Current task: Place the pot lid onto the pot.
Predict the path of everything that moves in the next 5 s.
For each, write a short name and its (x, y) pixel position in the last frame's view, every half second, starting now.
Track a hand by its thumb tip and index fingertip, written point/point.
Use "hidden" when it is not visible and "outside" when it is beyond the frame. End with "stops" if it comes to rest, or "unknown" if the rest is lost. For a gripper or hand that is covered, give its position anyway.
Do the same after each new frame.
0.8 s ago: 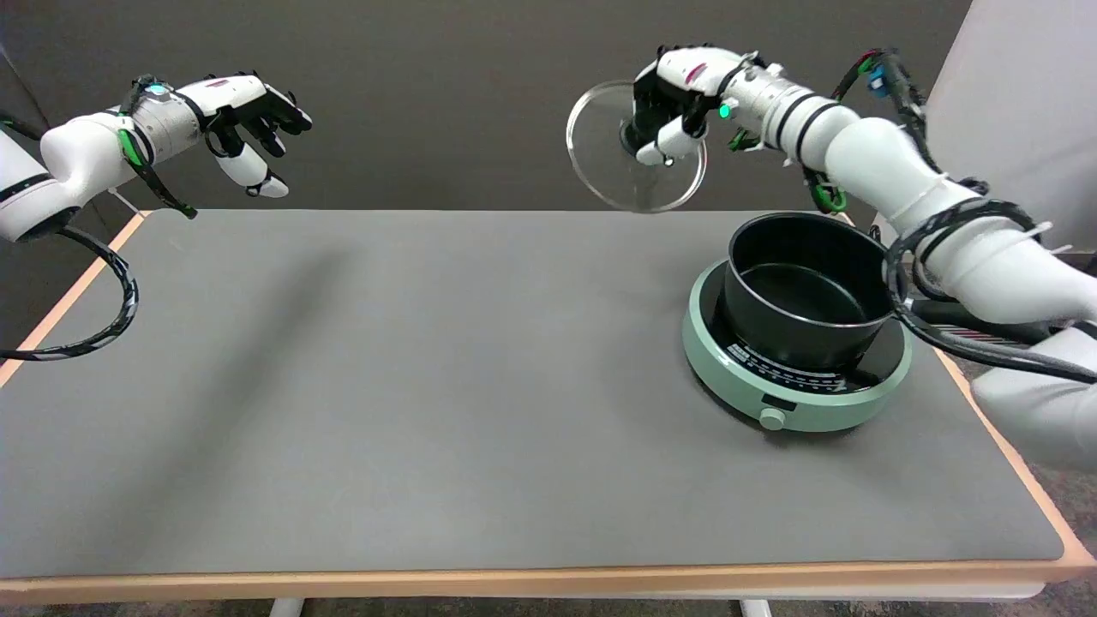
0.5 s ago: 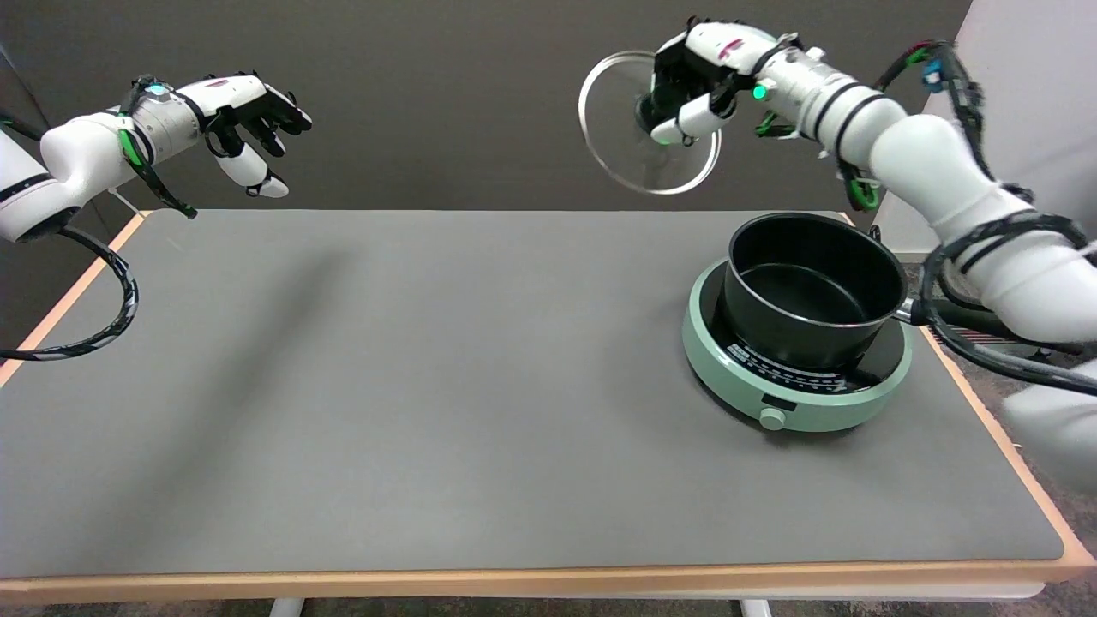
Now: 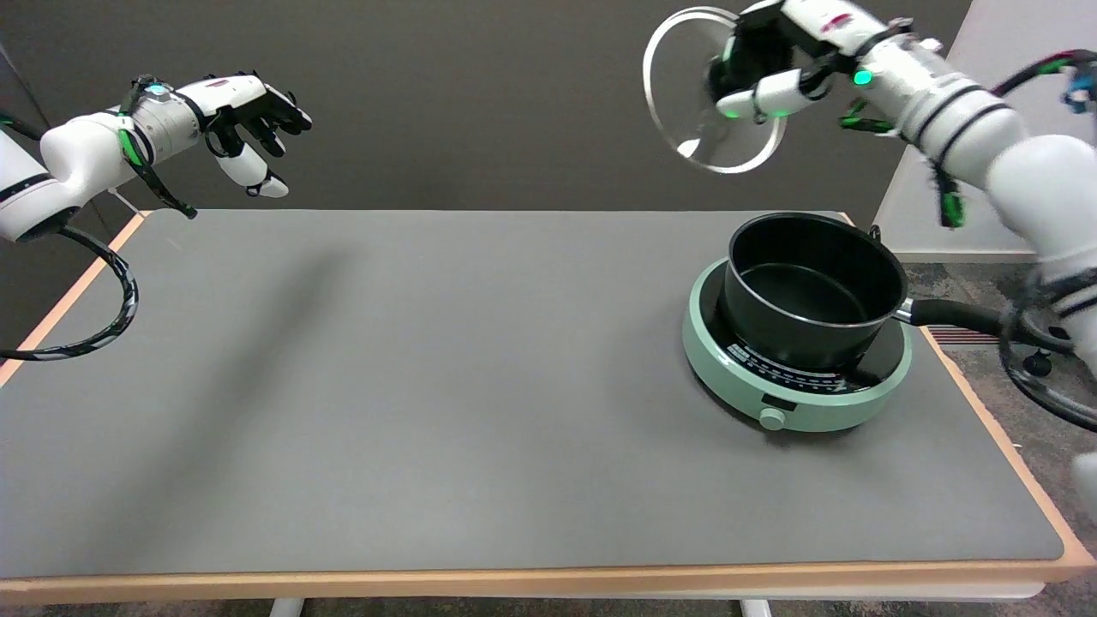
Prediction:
glass pot lid with black knob: (715, 91) (764, 89) (752, 147) (776, 177) (799, 207) (812, 231) (816, 247) (820, 256) (825, 262) stops
right robot hand: (723, 106)/(715, 84) (775, 106)/(768, 81) (770, 158)/(761, 132) (792, 184)/(778, 160) (814, 210)/(795, 189) (828, 233)/(804, 212) (831, 247)/(804, 228) (837, 257)/(810, 237) stops

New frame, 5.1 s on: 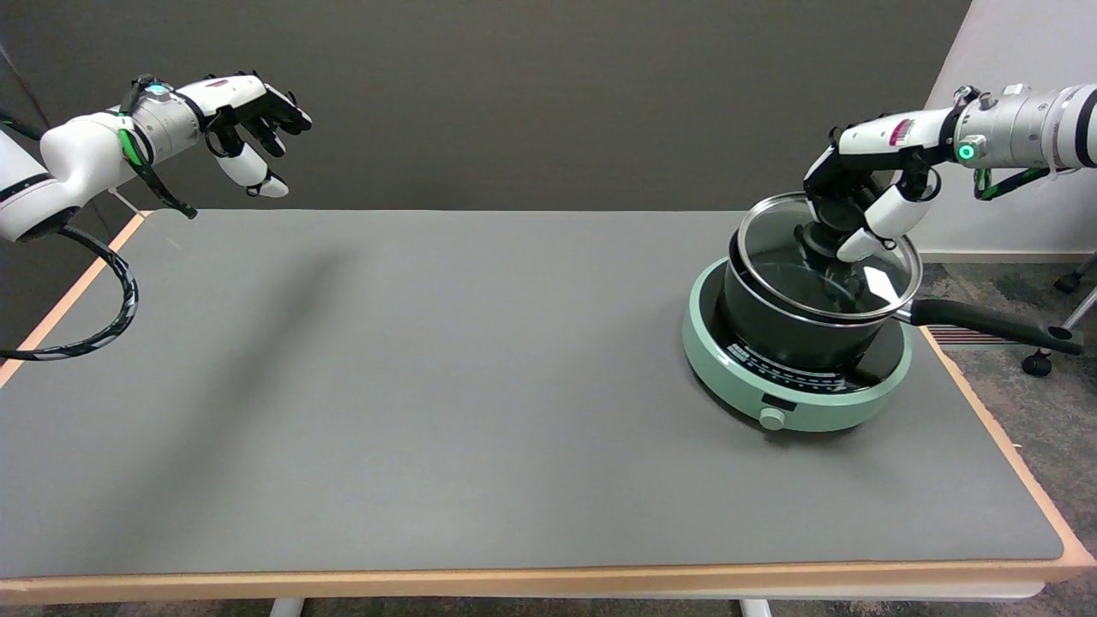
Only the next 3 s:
right robot hand: (843, 255)/(818, 236) (839, 258)/(814, 238) (837, 258)/(809, 238) (838, 256)/(801, 238) (841, 226)/(797, 200) (844, 193)/(792, 156) (845, 175)/(790, 132)

